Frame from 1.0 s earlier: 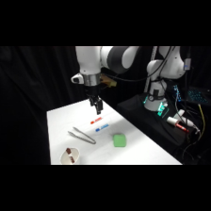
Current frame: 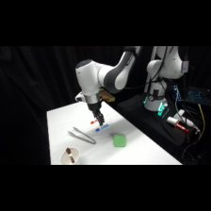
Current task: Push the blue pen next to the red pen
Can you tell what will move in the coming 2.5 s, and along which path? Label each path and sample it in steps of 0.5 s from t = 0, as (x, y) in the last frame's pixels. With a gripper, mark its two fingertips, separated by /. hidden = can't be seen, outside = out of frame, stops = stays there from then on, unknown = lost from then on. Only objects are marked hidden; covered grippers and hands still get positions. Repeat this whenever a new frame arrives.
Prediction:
blue pen: (102, 128) (102, 128) (102, 128) (101, 127) (99, 123) (97, 120)
black robot gripper: (101, 125)/(99, 121) (104, 130)/(102, 127) (106, 134)/(105, 132) (106, 136)/(105, 135) (102, 132)/(101, 131) (100, 128)/(99, 127)

